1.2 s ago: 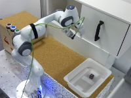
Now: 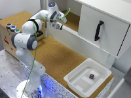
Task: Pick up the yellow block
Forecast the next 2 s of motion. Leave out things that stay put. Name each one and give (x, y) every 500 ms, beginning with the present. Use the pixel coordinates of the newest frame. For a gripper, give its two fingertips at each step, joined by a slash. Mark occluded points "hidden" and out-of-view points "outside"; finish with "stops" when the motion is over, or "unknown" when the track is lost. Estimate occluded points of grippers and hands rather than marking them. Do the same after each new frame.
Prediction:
gripper: (62, 23)/(56, 21) (61, 21)/(56, 19) (64, 21)/(59, 19) (67, 21)/(62, 19) (67, 21)/(63, 19)

